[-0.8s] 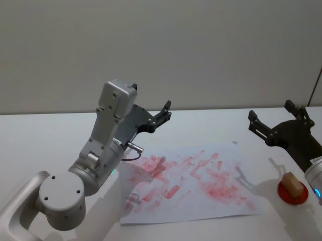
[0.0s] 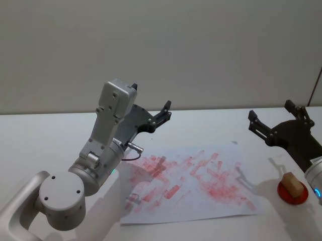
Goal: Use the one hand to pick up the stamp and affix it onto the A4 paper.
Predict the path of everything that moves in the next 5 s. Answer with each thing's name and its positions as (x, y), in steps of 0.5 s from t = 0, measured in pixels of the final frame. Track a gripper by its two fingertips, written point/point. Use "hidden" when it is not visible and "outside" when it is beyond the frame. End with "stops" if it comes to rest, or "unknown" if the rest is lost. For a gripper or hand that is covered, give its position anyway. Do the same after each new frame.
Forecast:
wooden stamp: (292, 185) (292, 185) (292, 185) (292, 185) (292, 185) (292, 185) (292, 185) (292, 185) (292, 185) (293, 184) (290, 174)
robot's right gripper: (251, 115)/(285, 105) (251, 115)/(285, 105) (253, 117)/(287, 106) (280, 143)/(316, 134) (295, 160)/outside (288, 175)/outside (287, 186)/(321, 180) (279, 184)/(311, 176) (280, 180)/(299, 175) (285, 179)/(292, 177) (284, 171)/(291, 169)

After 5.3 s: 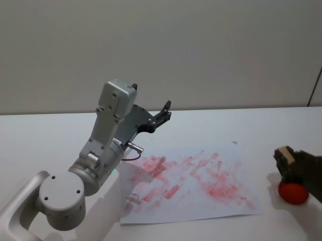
wooden stamp: (285, 159) (257, 146) (241, 167) (239, 181) (239, 184) (247, 163) (259, 137) (292, 152) (307, 177) (303, 181) (299, 185)
robot's right gripper: (277, 154)/(285, 152) (249, 141)/(255, 138) (232, 162)/(237, 158) (231, 179)/(237, 175) (231, 183)/(237, 179) (230, 166)/(236, 163) (251, 132)/(257, 128) (283, 146)/(290, 144) (298, 172)/(305, 170) (296, 179)/(303, 176) (287, 182)/(298, 177)

